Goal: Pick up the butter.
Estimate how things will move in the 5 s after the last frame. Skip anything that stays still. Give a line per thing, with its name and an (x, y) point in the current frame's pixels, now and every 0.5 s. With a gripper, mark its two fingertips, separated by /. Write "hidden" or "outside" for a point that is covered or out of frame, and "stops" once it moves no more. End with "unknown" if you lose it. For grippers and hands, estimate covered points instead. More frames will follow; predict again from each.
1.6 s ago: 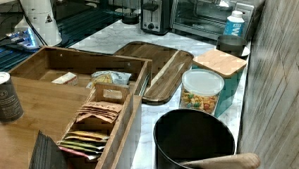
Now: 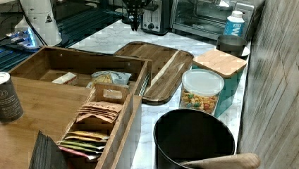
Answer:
stick of butter: (60, 84) (60, 84) (60, 84) (60, 84) (60, 84) (60, 84) (60, 84) (60, 84) (57, 81) (57, 68) hidden
black robot gripper: (133, 30)/(136, 31) (106, 36)/(121, 38) (79, 42)/(107, 46) (58, 54)/(85, 60) (40, 68)/(60, 79) (46, 74)/(62, 83) (51, 79)/(64, 86) (54, 81)/(62, 86) (54, 79)/(60, 84) (56, 67)/(61, 72) outside

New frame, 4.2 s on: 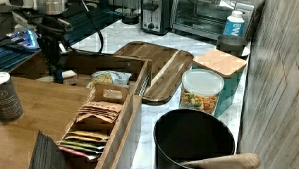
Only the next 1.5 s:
stick of butter: (56, 80) (57, 64) hidden hidden
black robot gripper: (53, 78)/(59, 83) (57, 63)/(62, 68) outside outside

